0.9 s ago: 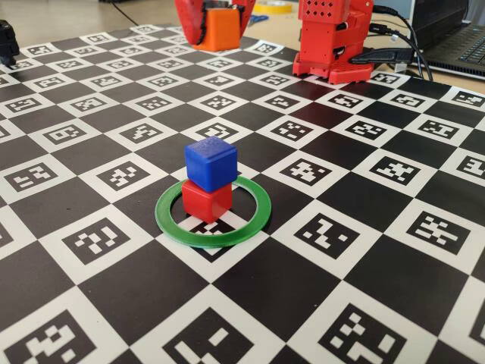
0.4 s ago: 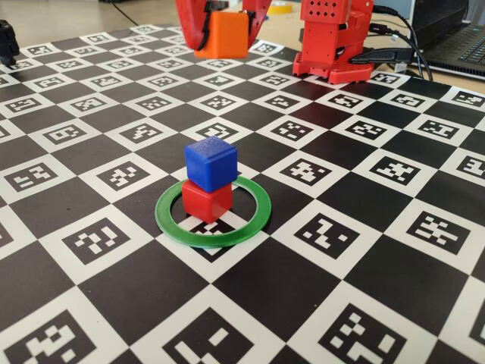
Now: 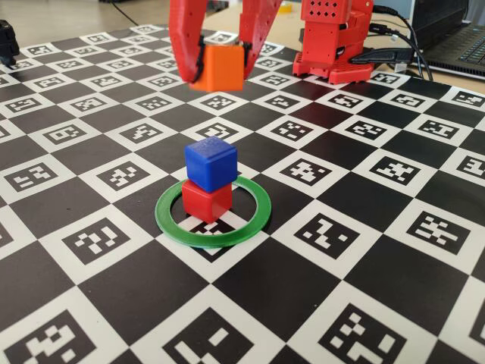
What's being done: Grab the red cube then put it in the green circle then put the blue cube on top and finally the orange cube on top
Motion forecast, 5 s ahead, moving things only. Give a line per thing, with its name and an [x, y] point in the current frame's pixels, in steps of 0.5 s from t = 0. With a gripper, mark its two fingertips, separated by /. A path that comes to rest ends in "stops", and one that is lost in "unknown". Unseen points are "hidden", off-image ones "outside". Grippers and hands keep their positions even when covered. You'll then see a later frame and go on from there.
orange cube: [217, 68] [212, 102] [221, 110] [219, 120] [215, 121] [214, 121] [218, 118] [225, 123] [226, 126] [224, 128] [220, 129]
red robot gripper: [190, 82]/[243, 79] [186, 118]/[236, 114] [194, 126]/[244, 119] [195, 136]/[242, 127] [190, 139]/[237, 129] [189, 139]/[236, 129] [192, 135]/[240, 125] [201, 141]/[247, 130] [201, 144]/[249, 133] [188, 145]/[247, 132] [173, 144]/[242, 130]

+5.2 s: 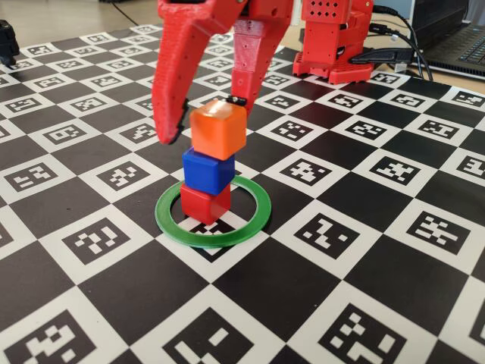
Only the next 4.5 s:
red robot gripper: [167, 143]/[239, 129] [171, 125]/[238, 115] [185, 89]/[231, 83] [201, 48]/[224, 46] [217, 20]/[221, 21] [232, 42]/[234, 42] [258, 92]/[261, 92] [260, 91]/[264, 91] [262, 91]/[267, 91] [264, 91]/[269, 91]

